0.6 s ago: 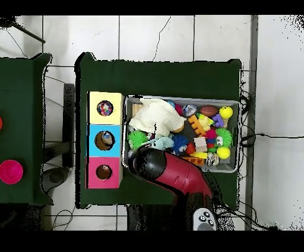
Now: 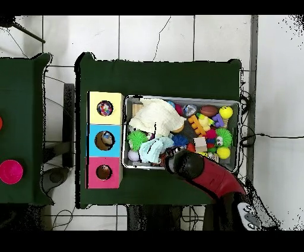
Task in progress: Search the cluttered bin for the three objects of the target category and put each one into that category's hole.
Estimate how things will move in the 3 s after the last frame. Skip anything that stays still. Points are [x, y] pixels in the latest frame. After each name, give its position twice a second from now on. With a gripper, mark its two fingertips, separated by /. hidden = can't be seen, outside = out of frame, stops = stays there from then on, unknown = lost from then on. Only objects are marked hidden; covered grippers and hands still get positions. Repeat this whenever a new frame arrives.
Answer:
gripper: [179, 153]/[182, 162] [184, 154]/[187, 163] [193, 150]/[198, 158] [206, 142]/[210, 150] [213, 134]/[218, 142] [212, 131]/[217, 138] [214, 134]/[214, 134]

